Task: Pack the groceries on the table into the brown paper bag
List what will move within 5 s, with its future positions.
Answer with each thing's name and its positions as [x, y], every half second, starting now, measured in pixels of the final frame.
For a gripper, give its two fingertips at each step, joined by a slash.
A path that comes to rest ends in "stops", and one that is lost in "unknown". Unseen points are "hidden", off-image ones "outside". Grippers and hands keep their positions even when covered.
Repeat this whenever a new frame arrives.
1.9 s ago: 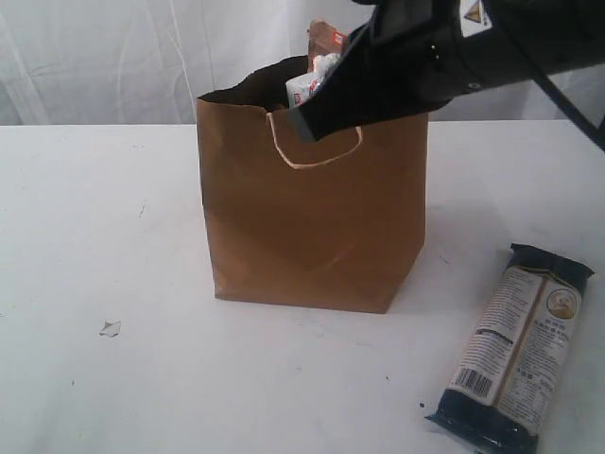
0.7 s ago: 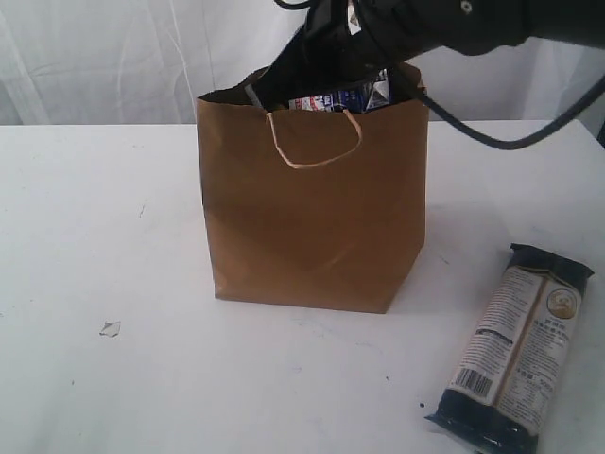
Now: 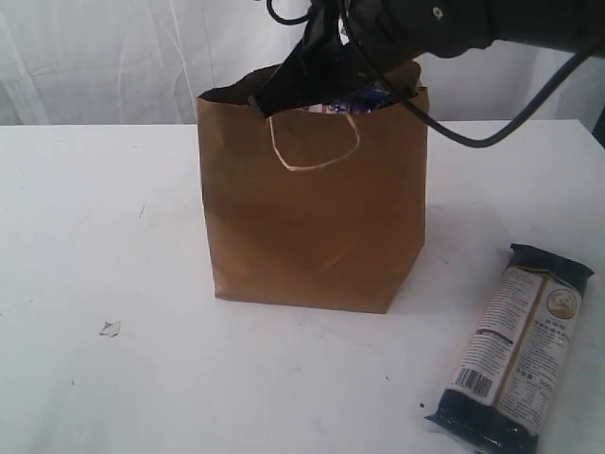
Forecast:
robot's right gripper: [304, 82]/[312, 76] [288, 85]/[316, 68] [307, 53]/[340, 35] [371, 53]/[408, 35] [576, 99]/outside [588, 300]/outside [526, 352]/outside [499, 320]/[586, 356] [462, 326]/[561, 366] [467, 318]/[558, 358] [460, 332]/[550, 366]

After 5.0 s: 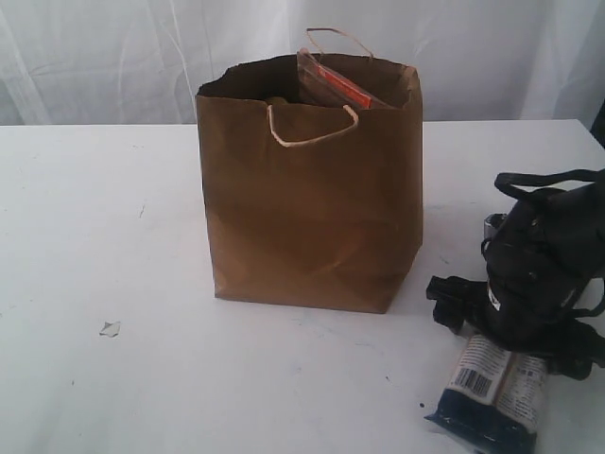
long spaghetti packet: [514, 347] [479, 326] [534, 317] [596, 115] [554, 26] [476, 13] [403, 9] [383, 8] [377, 9] [335, 10] [285, 14]
robot's right gripper: [460, 332]/[550, 366] [449, 329]/[501, 344] [504, 302]/[547, 311] [576, 66]/outside outside outside outside outside outside outside outside

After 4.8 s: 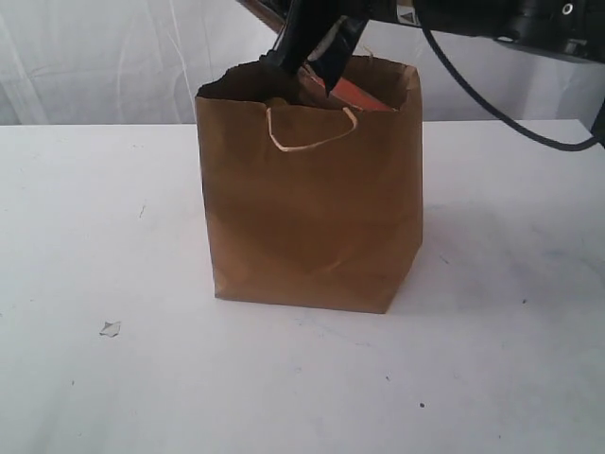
long spaghetti packet: [297, 13] [266, 16] [231, 27] [209, 41] [230, 41] [258, 51] [268, 63] [273, 65] [269, 65] [262, 66] [262, 66]
robot's right gripper: outside outside outside [146, 15]/outside [177, 12]/outside [211, 35]/[245, 28] [232, 42]/[266, 35] [230, 43]/[264, 37] [211, 32]/[261, 23] [204, 22]/[257, 13] [263, 13]/outside

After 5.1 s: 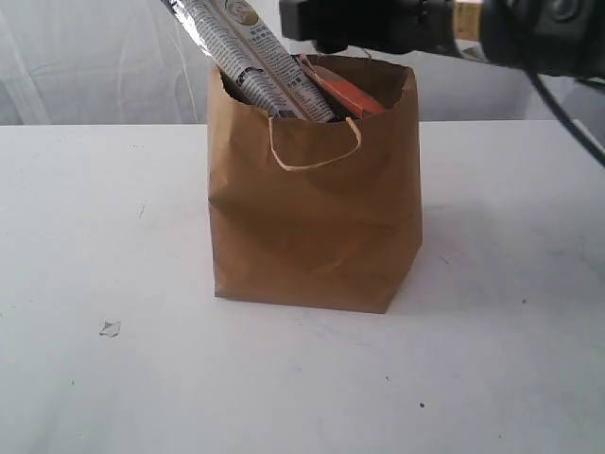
robot's right gripper: outside [554, 62]/[555, 62] [587, 227]/[587, 227] [591, 368]/[591, 368] outside outside outside outside stops

